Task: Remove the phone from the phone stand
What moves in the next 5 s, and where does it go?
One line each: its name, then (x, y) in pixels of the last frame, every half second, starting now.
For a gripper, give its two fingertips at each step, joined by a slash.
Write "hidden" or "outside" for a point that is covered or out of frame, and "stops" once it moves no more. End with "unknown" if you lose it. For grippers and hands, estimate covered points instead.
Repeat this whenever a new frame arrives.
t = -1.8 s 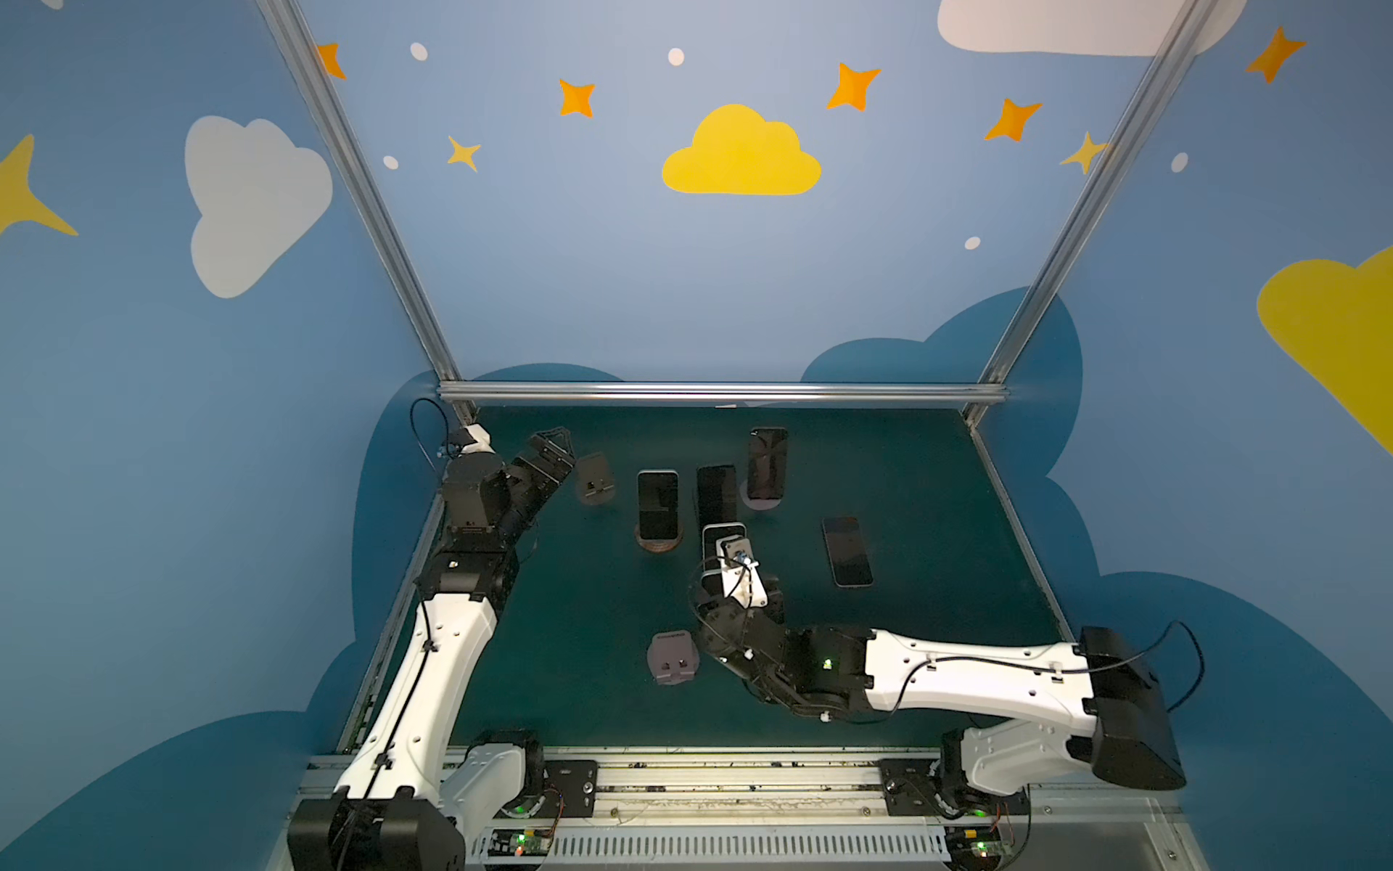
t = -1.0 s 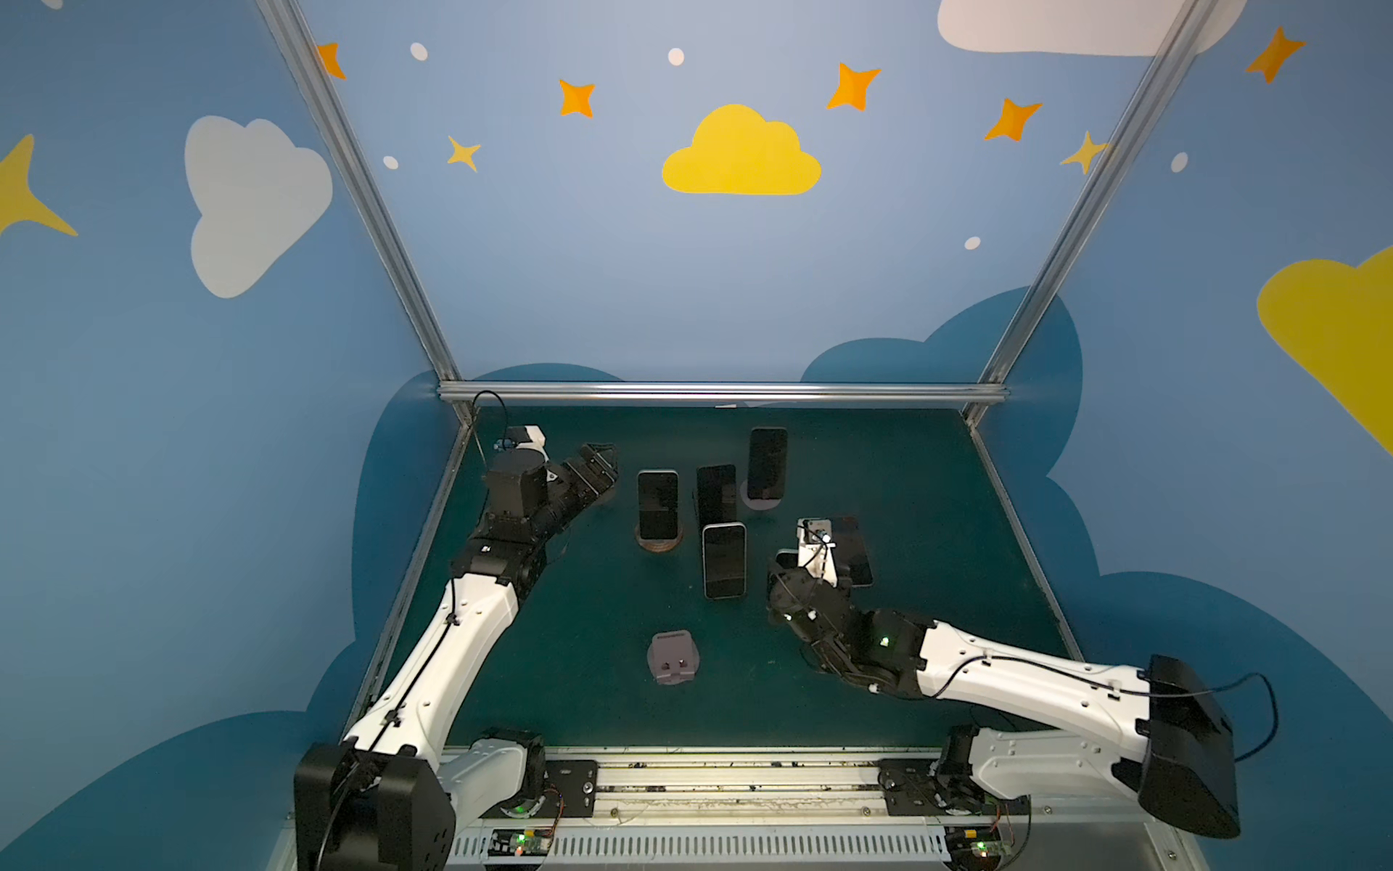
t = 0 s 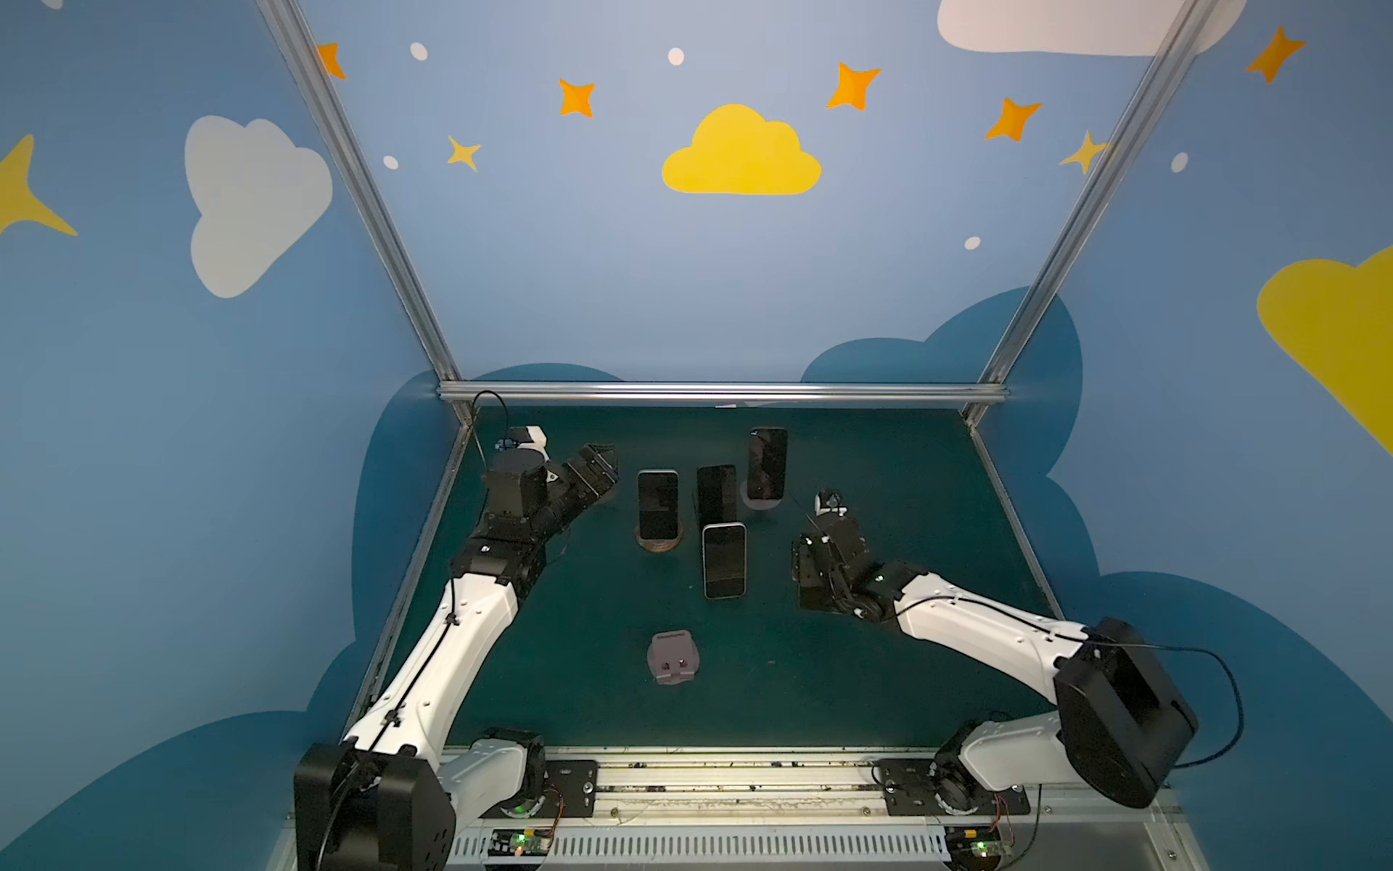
black phone with dark frame: (814, 575) (807, 551) (803, 545) (804, 558) stops
right gripper: (792, 560)/(836, 560) (787, 535)/(828, 535) (784, 524)/(825, 524) (784, 530)/(825, 530) (783, 532)/(825, 532) (779, 536)/(823, 536) (779, 539)/(823, 537) (783, 542)/(826, 540) stops

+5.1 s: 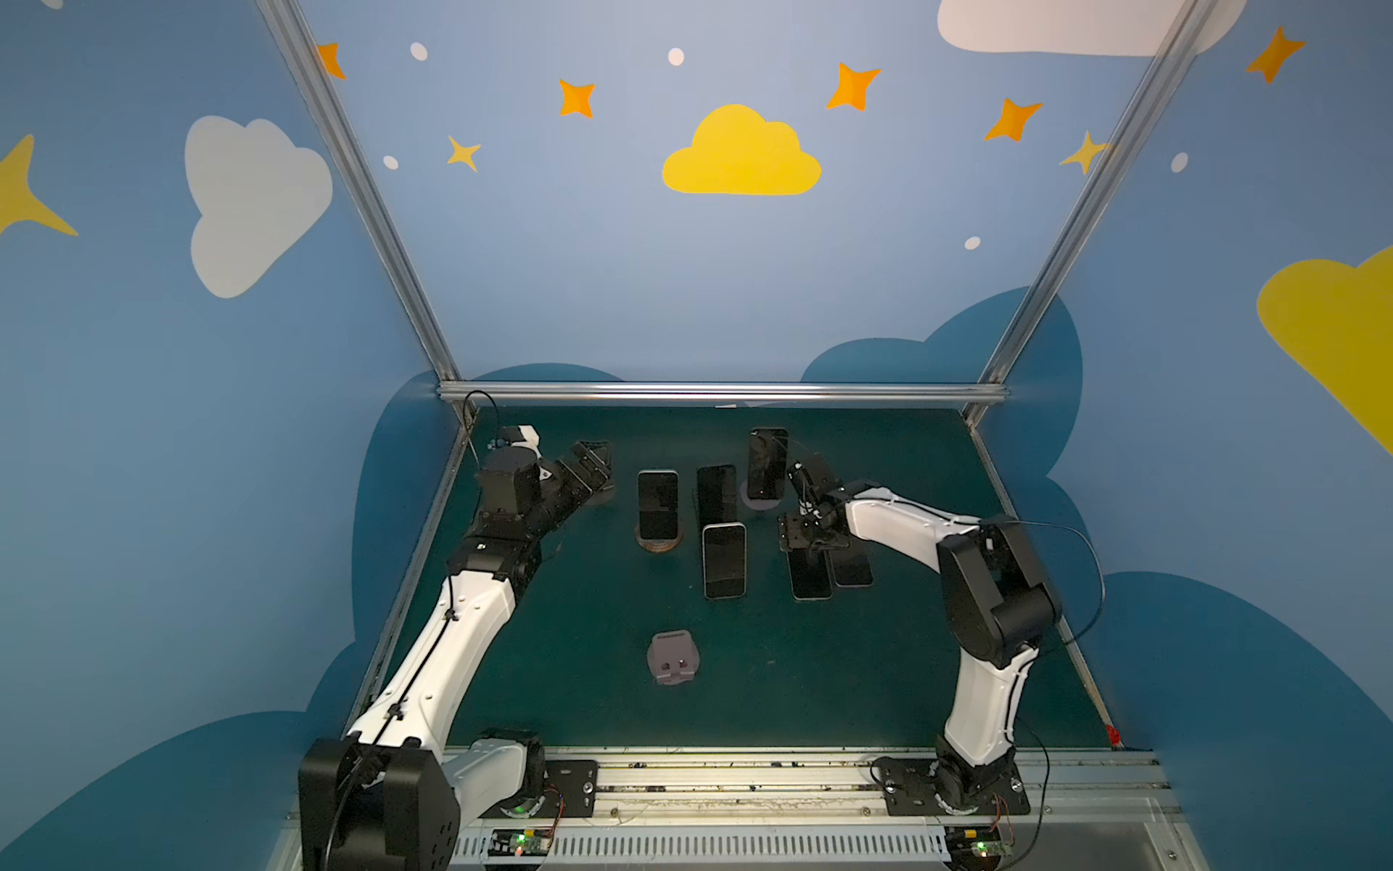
left gripper: (585, 444)/(609, 470) (605, 492)/(625, 523) (645, 580)/(658, 619) (690, 627)/(704, 668) (700, 647)/(708, 683) (678, 649)/(699, 677) (664, 660)/(699, 669) (664, 658)/(690, 663) (662, 653)/(688, 658) (628, 623)/(653, 629) (556, 553)/(577, 564)
right gripper: (781, 533)/(834, 531) (801, 520)/(834, 536) (827, 536)/(832, 581) stops

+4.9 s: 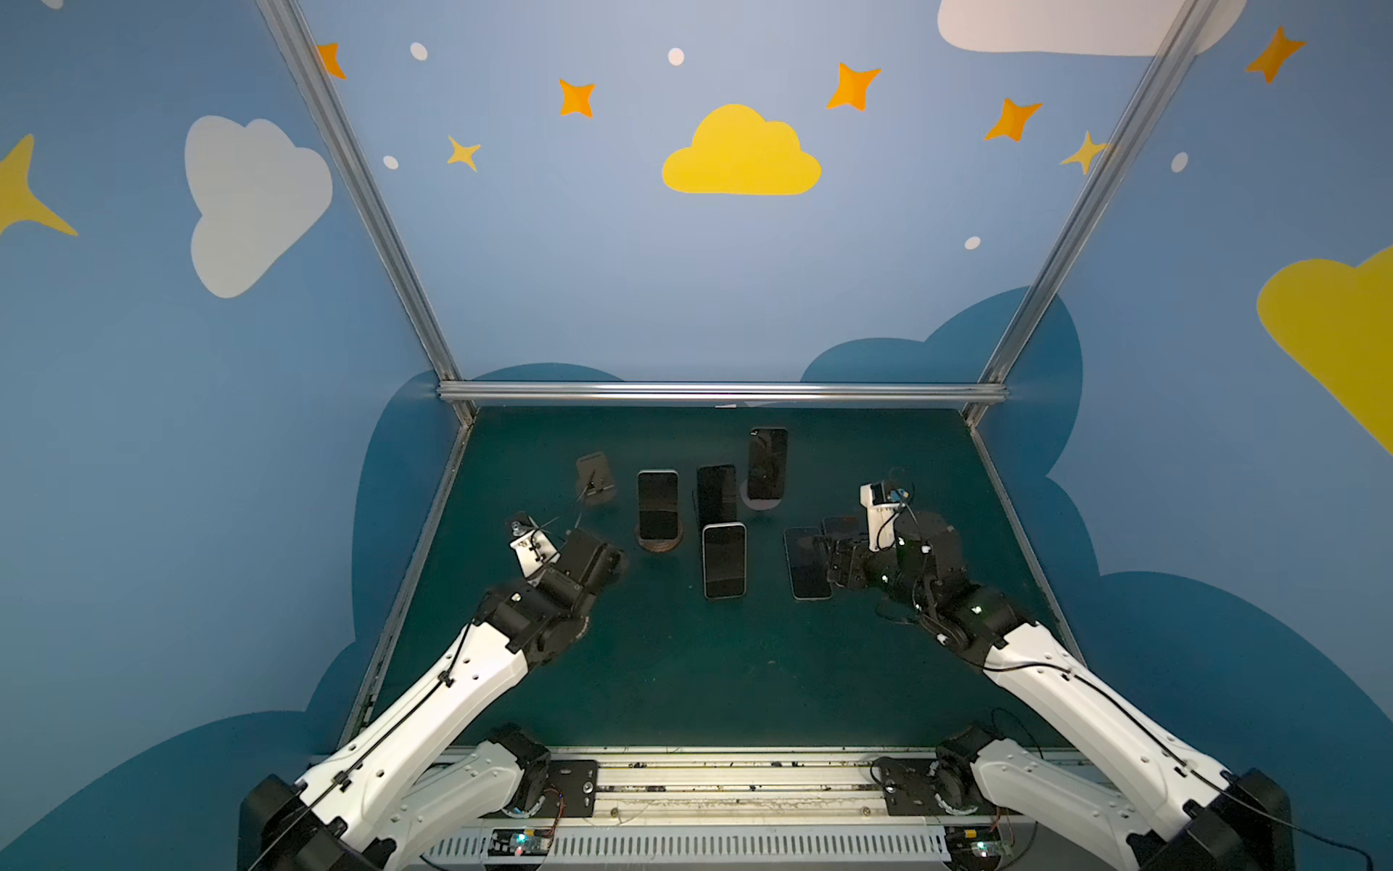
left gripper: (564, 575)/(585, 588) (533, 492)/(555, 496) (529, 470)/(551, 475) (534, 464)/(563, 470) (540, 454)/(574, 465) (551, 433)/(578, 460) (598, 429)/(620, 462) (590, 431)/(613, 462) stops
right gripper: (818, 538)/(825, 584) (818, 538)/(825, 584) (823, 536)/(818, 577) (809, 539)/(810, 580) (798, 543)/(803, 583) (797, 546)/(803, 591) (786, 548)/(799, 589) (740, 546)/(775, 566) (694, 544)/(751, 544) stops

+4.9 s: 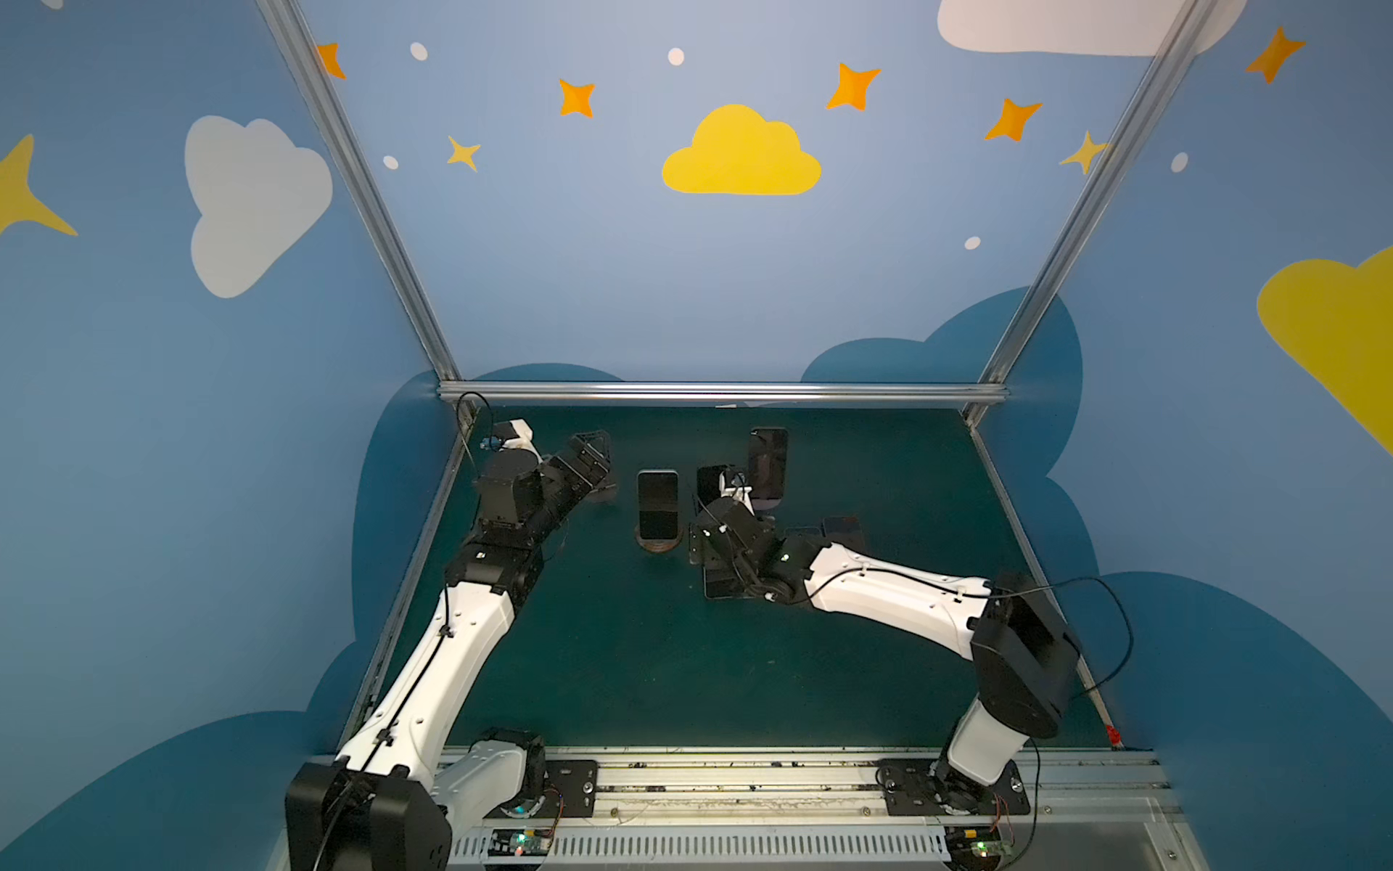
phone with silver frame: (725, 560) (725, 560) (725, 560) (725, 560) (725, 560) (727, 558) (737, 555) (793, 546) (851, 536) (873, 530) (892, 523)
left gripper: (585, 438)/(607, 466) (587, 438)/(610, 466) (589, 438)/(612, 466) (591, 437)/(613, 465) (592, 435)/(614, 464) (592, 435)/(614, 464) (600, 435)/(622, 466) (607, 439)/(629, 469) (613, 442)/(635, 472) stops
right gripper: (692, 549)/(751, 549) (694, 552)/(751, 552) (698, 553)/(748, 553) (701, 553)/(747, 553) (701, 553)/(747, 553) (705, 551)/(749, 551) (713, 547)/(759, 547) (770, 534)/(814, 534) (830, 521)/(873, 521) (851, 514)/(895, 514) (870, 506)/(914, 506)

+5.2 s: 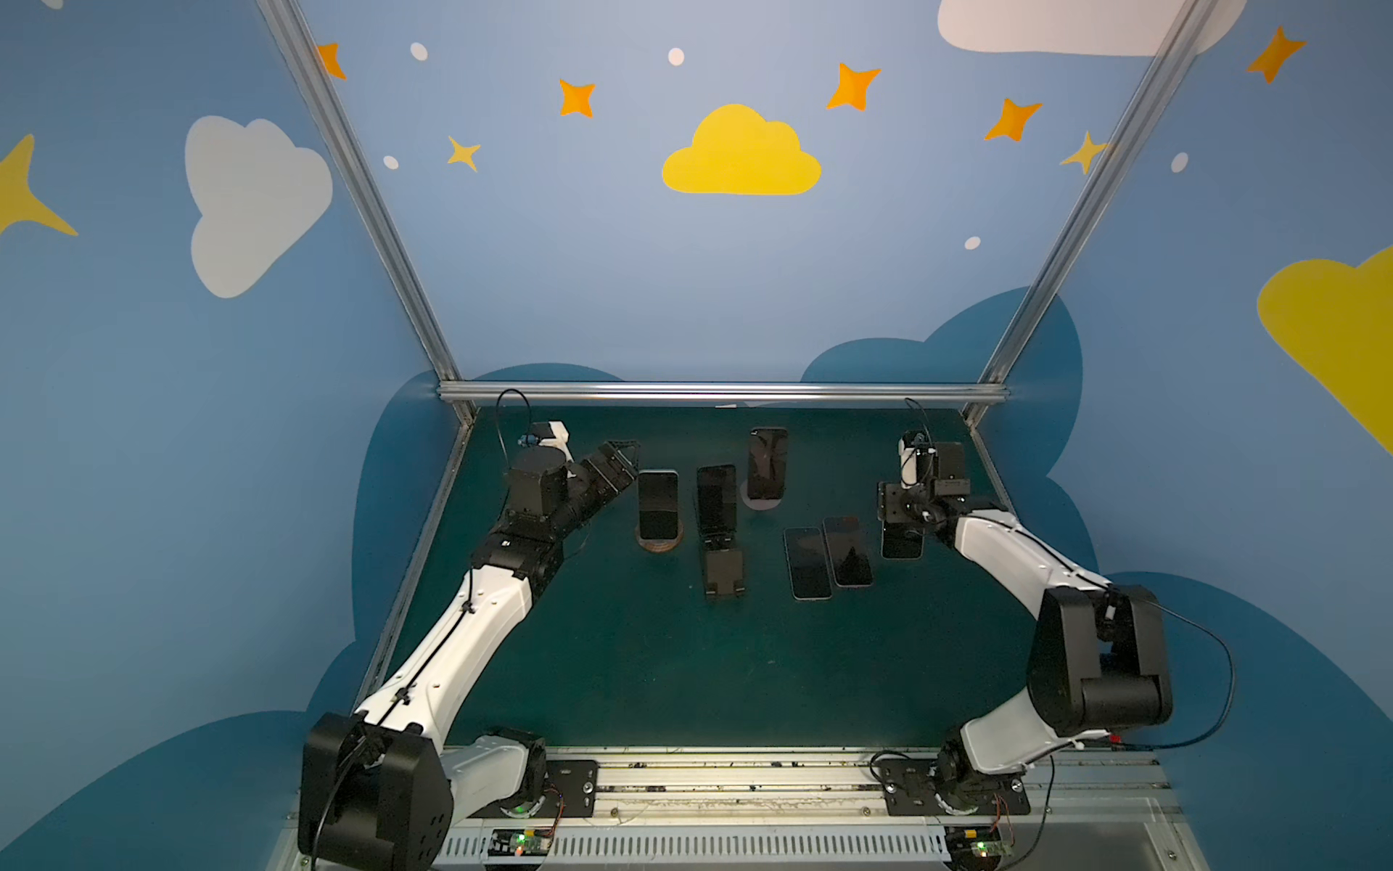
phone with silver frame: (901, 520) (905, 526) (901, 540) (899, 550) stops

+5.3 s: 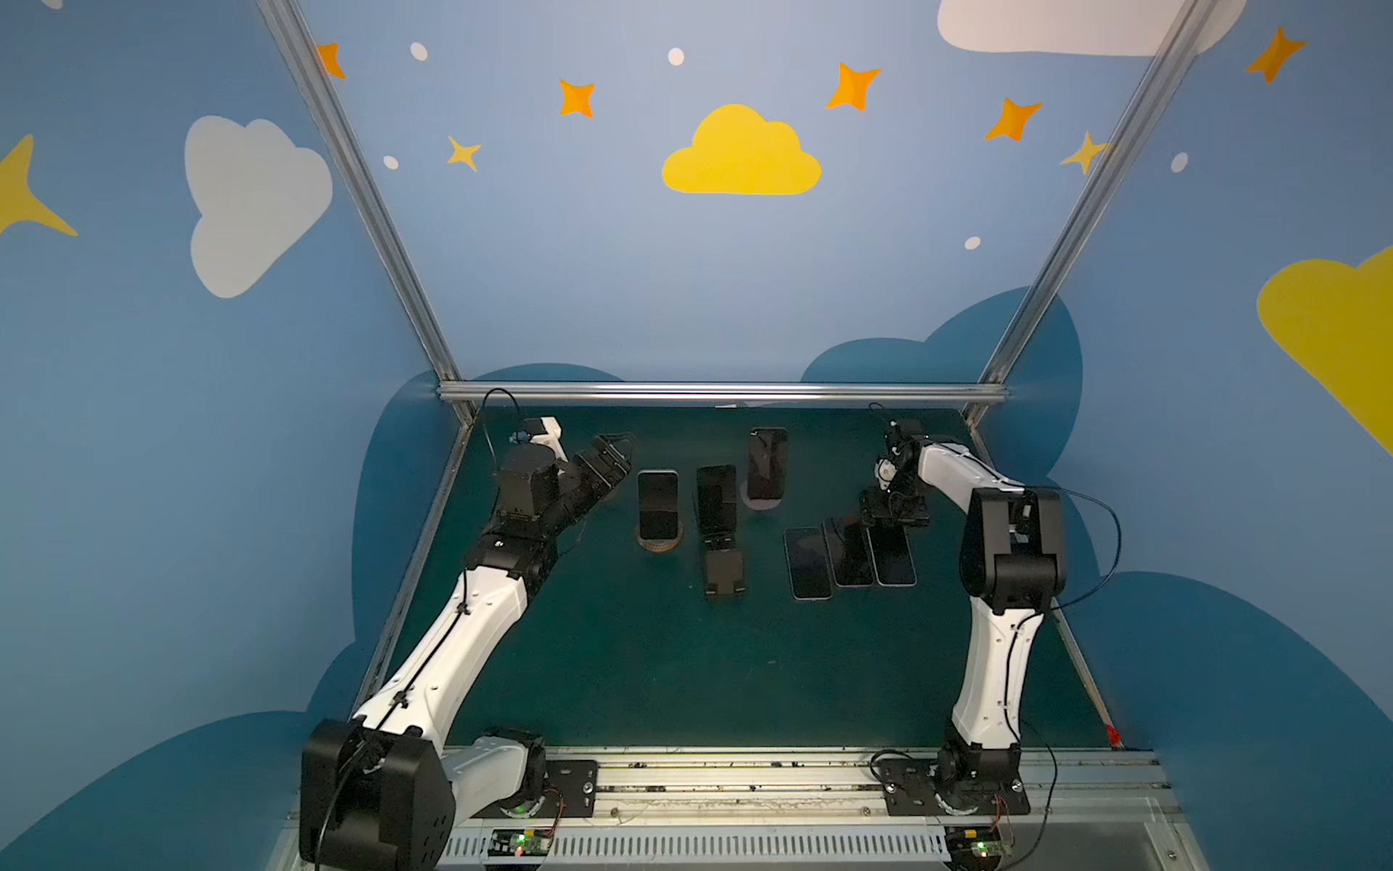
left gripper: (612, 438)/(631, 466) (618, 440)/(638, 471) (624, 443)/(644, 475) (658, 493)/(673, 530) (718, 537)/(734, 576) (742, 556)/(761, 590) (714, 566)/(740, 584) stops
right gripper: (864, 514)/(919, 514) (864, 500)/(915, 502) (864, 487)/(911, 490) (856, 502)/(882, 526) (848, 509)/(864, 545) stops

